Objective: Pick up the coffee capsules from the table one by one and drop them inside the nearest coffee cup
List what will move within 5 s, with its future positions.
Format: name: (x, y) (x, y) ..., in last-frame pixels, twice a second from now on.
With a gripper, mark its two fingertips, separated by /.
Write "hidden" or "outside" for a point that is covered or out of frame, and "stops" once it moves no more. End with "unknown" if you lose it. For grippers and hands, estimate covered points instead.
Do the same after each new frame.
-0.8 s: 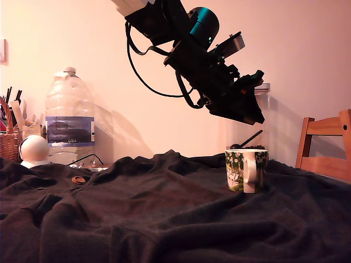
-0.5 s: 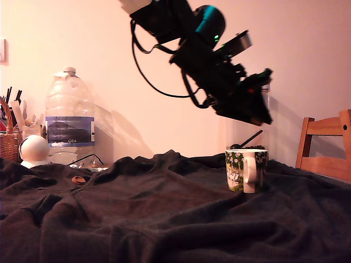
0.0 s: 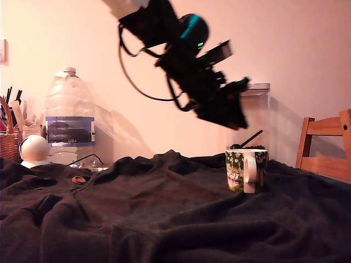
copper coffee capsule: (234, 125) (232, 125) (233, 116) (238, 122) (241, 139) (242, 143) hidden hidden hidden hidden hidden
gripper: (242, 128)/(249, 127) (236, 130)/(243, 128) (239, 129)/(246, 128) (246, 109)/(253, 107) (246, 144)/(253, 143) (245, 143)/(254, 142) (237, 144)/(261, 141) (243, 136)/(251, 135) (239, 78)/(239, 78) (228, 51)/(228, 51) (187, 24)/(187, 24)

